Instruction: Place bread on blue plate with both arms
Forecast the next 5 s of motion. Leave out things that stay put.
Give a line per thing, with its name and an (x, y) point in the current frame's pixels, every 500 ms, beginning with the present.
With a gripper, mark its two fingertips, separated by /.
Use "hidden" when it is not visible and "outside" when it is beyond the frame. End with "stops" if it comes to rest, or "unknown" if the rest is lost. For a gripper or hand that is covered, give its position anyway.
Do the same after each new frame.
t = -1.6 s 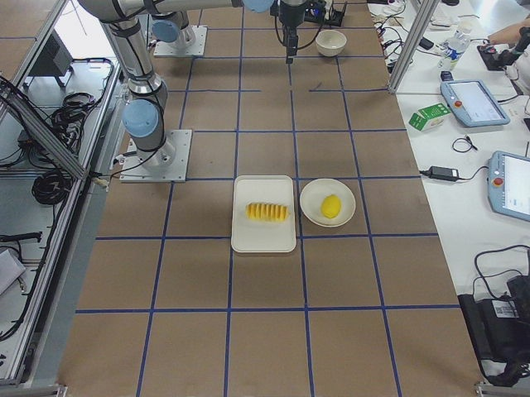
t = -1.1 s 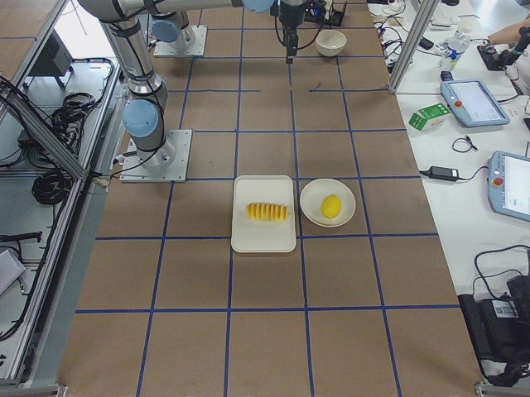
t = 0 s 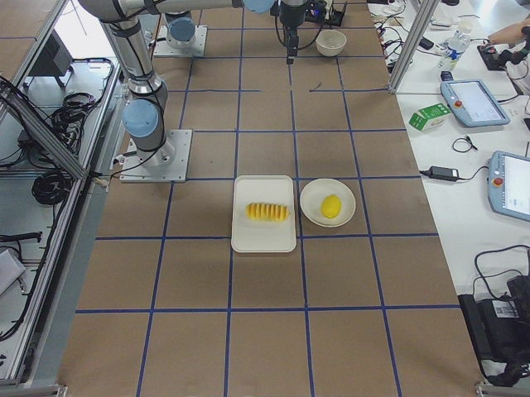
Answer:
robot's left gripper: outside outside outside outside outside outside outside outside outside (283, 5)/(283, 5) (289, 29)/(289, 29)
robot's right gripper: (287, 47)/(290, 63) (287, 47)/(290, 64) (287, 47)/(290, 64) (287, 47)/(290, 64) (286, 48)/(289, 64) (285, 47)/(288, 63) (286, 47)/(289, 63) (287, 49)/(289, 66) (287, 50)/(289, 66) (288, 59)/(289, 76) (288, 63)/(289, 80)

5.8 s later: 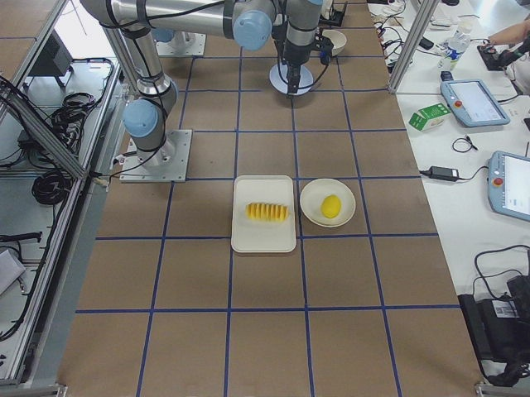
ridged yellow bread: (267, 212) (267, 212) (267, 212) (267, 212) (268, 208) (273, 188) (278, 168) (286, 136) (297, 100) (299, 84) (297, 85)
robot's left gripper: (284, 65)/(284, 65) (284, 67)/(285, 68) (286, 38)/(290, 47) outside/(277, 3) outside outside stops
robot's right gripper: (290, 82)/(290, 100) (285, 127)/(284, 147) (279, 166)/(278, 188) (279, 190)/(277, 211) (275, 201)/(273, 222) (270, 208)/(269, 217) (275, 190)/(275, 193) (291, 133)/(291, 135) (302, 100)/(302, 101) (302, 80)/(301, 81) (297, 80)/(296, 82)

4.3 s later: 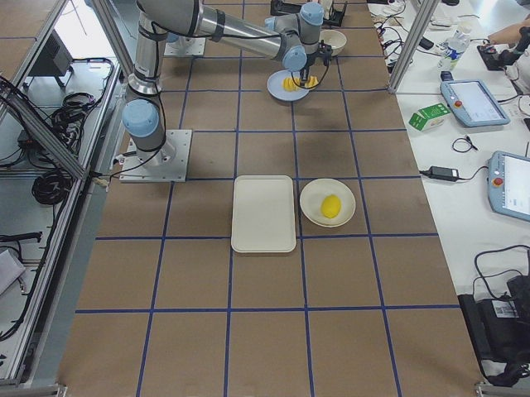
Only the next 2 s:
robot's right gripper: (302, 85)/(302, 86) (298, 78)/(298, 80) (296, 77)/(295, 87) (302, 67)/(303, 81) (302, 57)/(304, 72)

